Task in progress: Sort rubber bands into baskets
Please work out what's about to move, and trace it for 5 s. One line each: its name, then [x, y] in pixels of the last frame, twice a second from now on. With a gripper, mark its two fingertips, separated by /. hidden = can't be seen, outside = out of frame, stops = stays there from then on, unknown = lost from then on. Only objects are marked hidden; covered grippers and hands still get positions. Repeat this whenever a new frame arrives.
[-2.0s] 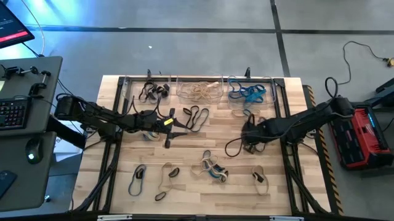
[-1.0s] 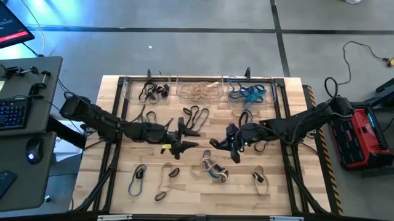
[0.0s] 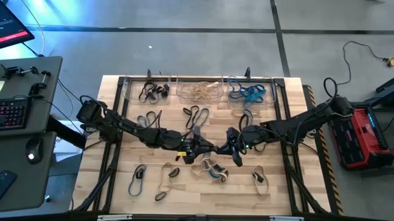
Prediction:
black rubber band: [217, 149] [215, 145] [190, 115] [163, 90] [154, 90] stops
robot's left gripper: [214, 147]/[213, 150] [212, 142]/[212, 142] [190, 113]/[190, 113] [157, 87]/[157, 87] [153, 88]/[153, 88] [153, 89]/[155, 92] [156, 88]/[159, 92] [170, 110]/[171, 116] [174, 123]/[174, 130] stops
robot's right gripper: [217, 152]/[217, 152] [219, 152]/[219, 149] [223, 145]/[224, 140] [224, 142]/[224, 142] [225, 142]/[225, 142] [225, 142]/[225, 142] [225, 142]/[225, 142] [220, 147]/[220, 145] [212, 151]/[213, 147] [207, 153]/[208, 149] [207, 147]/[207, 147]

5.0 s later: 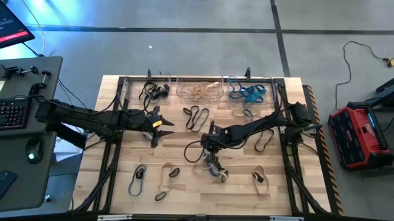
blue rubber band: [213, 168] [208, 149] [211, 130] [224, 112] [238, 95] stops
robot's left gripper: [174, 126]/[174, 132] [174, 126]/[174, 132] [174, 126]/[174, 132] [174, 126]/[174, 132] [174, 126]/[174, 132] [174, 126]/[174, 132] [173, 129]/[172, 135] [163, 132]/[162, 138] [160, 133]/[159, 139] [159, 135]/[158, 141] [155, 137]/[155, 142]
robot's right gripper: [207, 147]/[207, 147] [206, 139]/[206, 139] [217, 121]/[217, 121] [244, 86]/[244, 86] [253, 80]/[253, 80] [253, 87]/[254, 87] [250, 83]/[256, 80] [233, 93]/[234, 92] [221, 112]/[221, 112] [220, 116]/[220, 116] [220, 116]/[220, 116]

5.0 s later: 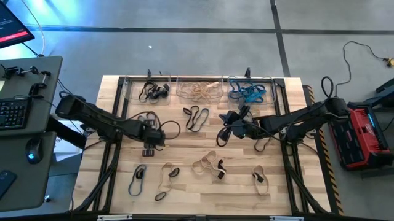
beige rubber band: hidden hidden hidden [172, 120] [176, 116] [183, 108] [189, 101] [195, 95] [198, 92] stops
blue rubber band: [145, 127] hidden hidden [171, 128] [175, 121] [173, 117] stops
robot's left gripper: [155, 137]/[154, 142] [158, 138]/[158, 138] [170, 125]/[170, 125] [174, 115]/[174, 115] [176, 111]/[176, 111] [183, 105]/[183, 105] [196, 91]/[196, 91] [201, 81]/[201, 81] [202, 84]/[203, 87] [207, 85]/[209, 92] [197, 102]/[197, 109]
robot's right gripper: [220, 116]/[220, 116] [219, 117]/[219, 117] [210, 128]/[211, 125] [207, 129]/[209, 125] [194, 132]/[194, 132] [199, 123]/[199, 123] [214, 119]/[214, 119] [217, 121]/[217, 121] [219, 121]/[219, 121] [221, 125]/[221, 125] [233, 124]/[233, 124]

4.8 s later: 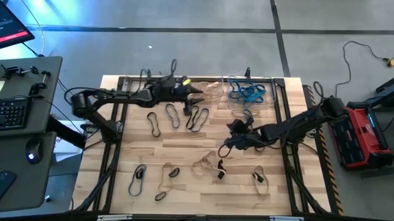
blue rubber band: [248, 122] [248, 122] [248, 122] hidden hidden hidden [237, 96] stops
robot's left gripper: [203, 92]/[204, 99] [191, 116]/[191, 123] [190, 125]/[189, 132] [190, 125]/[189, 133] [190, 126]/[189, 133] [190, 126]/[188, 133] [189, 128]/[188, 135] [189, 148]/[187, 155] [196, 157]/[192, 164] [196, 165]/[192, 172] [197, 168]/[193, 172]
robot's right gripper: [227, 125]/[227, 125] [240, 124]/[243, 123] [244, 122]/[252, 120] [246, 125]/[246, 124] [238, 111]/[238, 111] [249, 90]/[249, 90] [248, 89]/[248, 89] [248, 89]/[248, 89] [246, 94]/[251, 89] [244, 92]/[249, 87] [243, 91]/[248, 85]

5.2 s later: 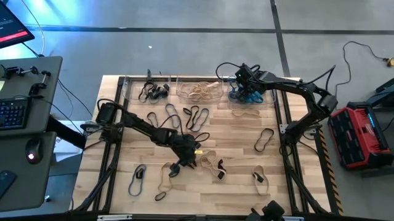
beige rubber band: [204, 161] [200, 143] [201, 125] [204, 109] [206, 92] [208, 90] stops
robot's left gripper: [196, 167]/[194, 169] [197, 151]/[197, 151] [193, 104]/[193, 104] [196, 86]/[196, 86] [200, 83]/[200, 83] [200, 83]/[201, 87] [205, 95]/[205, 100] [198, 108]/[198, 115] [194, 120]/[193, 126] [191, 130]/[190, 137] [191, 133]/[189, 140]
robot's right gripper: [243, 91]/[248, 85] [246, 85]/[252, 79] [244, 85]/[244, 85] [230, 99]/[230, 99] [228, 110]/[228, 110] [226, 116]/[226, 116] [231, 134]/[231, 134] [244, 154]/[246, 150] [256, 147]/[260, 144] [255, 147]/[258, 143] [255, 150]/[258, 147]

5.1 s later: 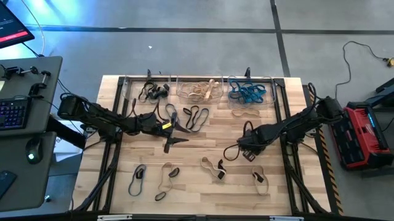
black rubber band: hidden hidden [203, 134] [200, 140] [205, 147] [205, 145] [206, 145] [205, 146] [204, 147] [202, 144] [190, 125]
robot's left gripper: [191, 133]/[190, 140] [191, 130]/[191, 137] [194, 129]/[194, 138] [202, 130]/[202, 140] [204, 135]/[204, 138] [204, 140]/[203, 145] [203, 133]/[203, 142] [204, 136]/[203, 145] [204, 142]/[204, 143] [204, 136]/[204, 136] [184, 108]/[184, 108]
robot's right gripper: [255, 150]/[257, 148] [228, 142]/[228, 142] [206, 137]/[206, 137] [203, 141]/[203, 141] [203, 145]/[203, 145] [203, 145]/[203, 145] [203, 145]/[203, 145] [203, 145]/[203, 145] [203, 147]/[203, 147] [203, 149]/[203, 145] [204, 149]/[204, 140]

